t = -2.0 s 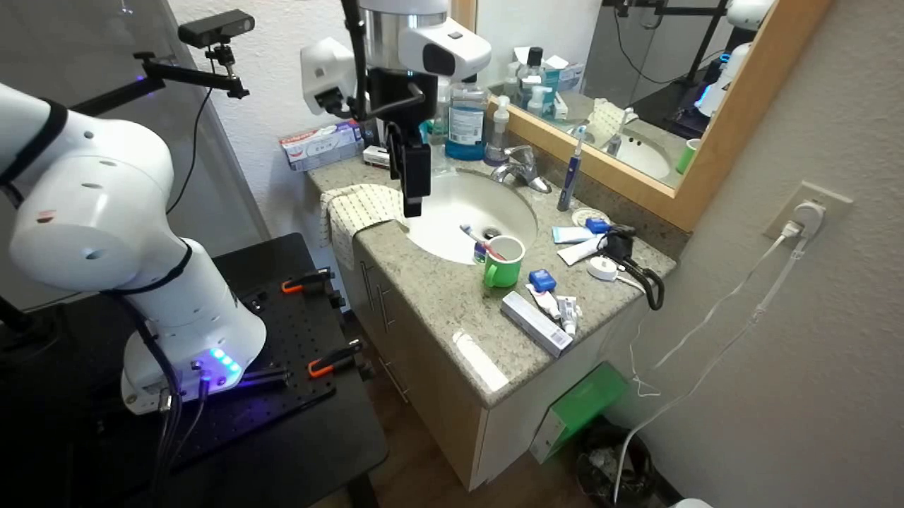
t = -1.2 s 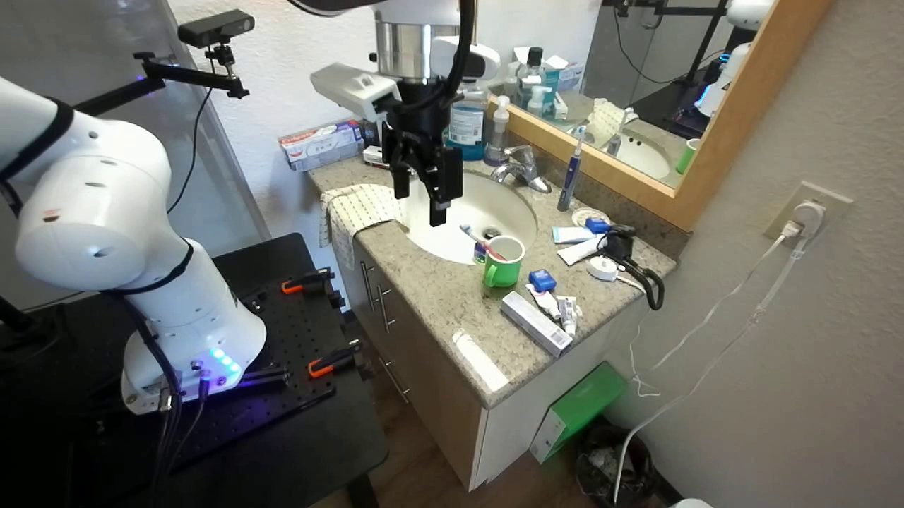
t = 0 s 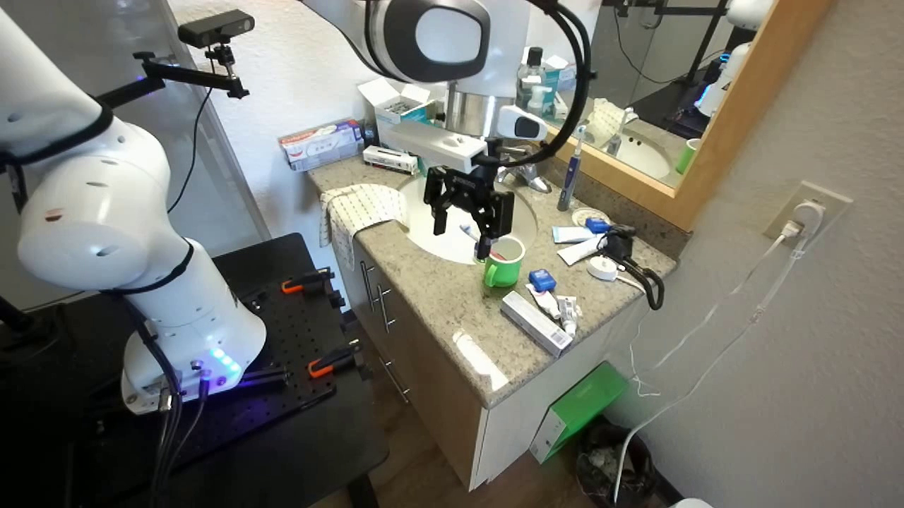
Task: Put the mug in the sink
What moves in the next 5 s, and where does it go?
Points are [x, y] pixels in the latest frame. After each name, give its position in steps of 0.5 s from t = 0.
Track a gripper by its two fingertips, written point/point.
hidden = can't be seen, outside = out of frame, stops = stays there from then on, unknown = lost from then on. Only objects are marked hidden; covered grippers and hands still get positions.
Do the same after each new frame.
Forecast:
gripper: [482, 255]/[441, 234] [506, 274]/[463, 257] [511, 283]/[468, 266] [513, 288]/[471, 271] [513, 288]/[471, 271] [508, 282]/[466, 266] [513, 280]/[472, 263] [516, 285]/[475, 268] [508, 285]/[489, 277] [508, 282]/[501, 279] [505, 275]/[498, 273]

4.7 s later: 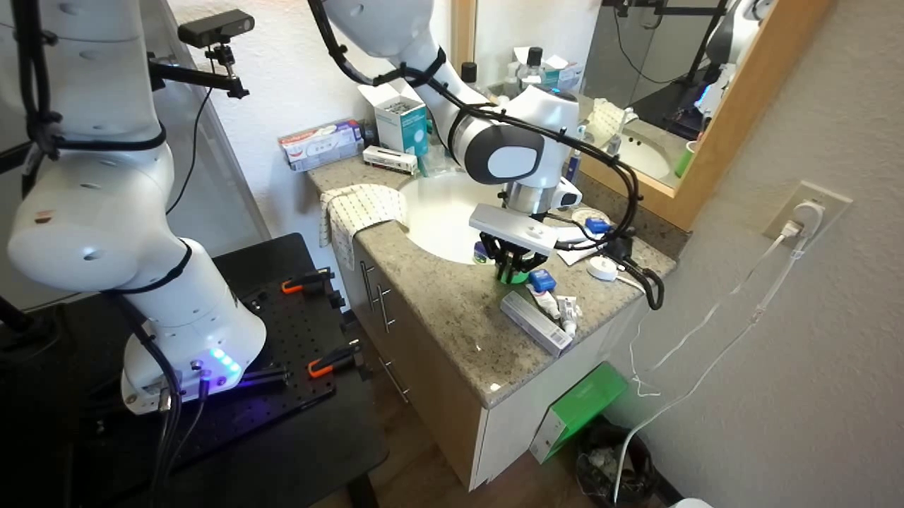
green mug: [514, 261] [504, 252] [492, 242] [485, 235] [483, 236] [482, 240] [478, 243] [472, 243] stops
gripper: [509, 281]/[502, 278] [501, 272]/[495, 270] [490, 257]/[483, 256] [483, 248]/[477, 247] [482, 252]/[476, 251] [484, 253]/[477, 253] [480, 259]/[474, 258] stops

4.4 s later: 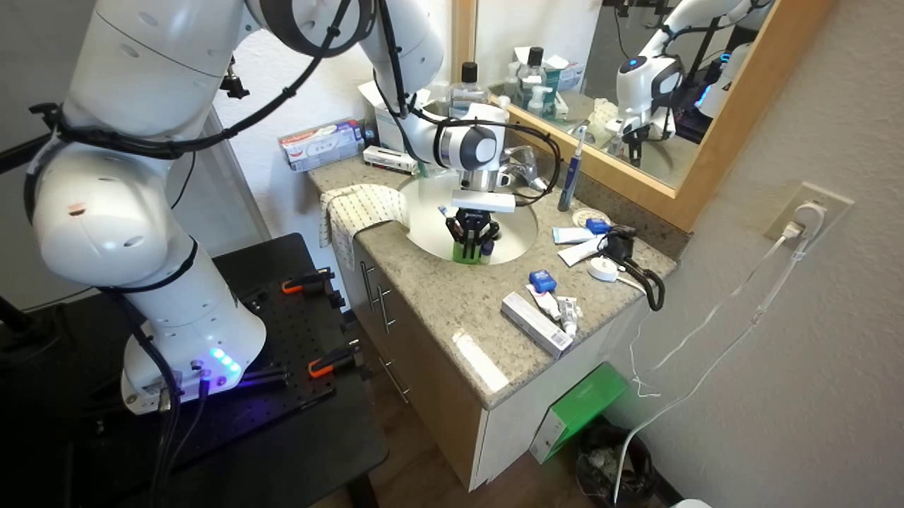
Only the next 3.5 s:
gripper: [472, 257]/[466, 257] [473, 257]/[467, 257] [477, 257]/[471, 257] [487, 259]/[465, 258] [494, 253]/[460, 253] [490, 247]/[455, 248] [480, 232]/[443, 236] [467, 228]/[428, 235]

